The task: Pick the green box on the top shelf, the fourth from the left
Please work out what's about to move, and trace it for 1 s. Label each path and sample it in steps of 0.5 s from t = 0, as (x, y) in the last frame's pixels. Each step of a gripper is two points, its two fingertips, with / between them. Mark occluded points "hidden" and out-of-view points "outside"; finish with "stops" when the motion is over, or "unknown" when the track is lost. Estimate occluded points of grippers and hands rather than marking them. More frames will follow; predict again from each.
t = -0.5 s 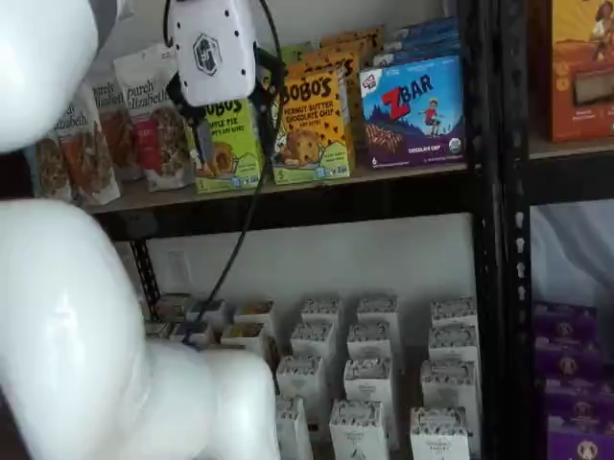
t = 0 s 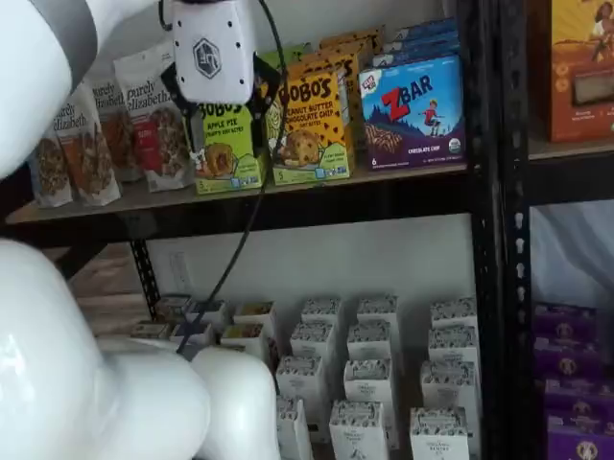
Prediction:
white gripper with black fingers: (198, 152)/(258, 153) (192, 149)/(252, 148) (187, 132)/(246, 127)

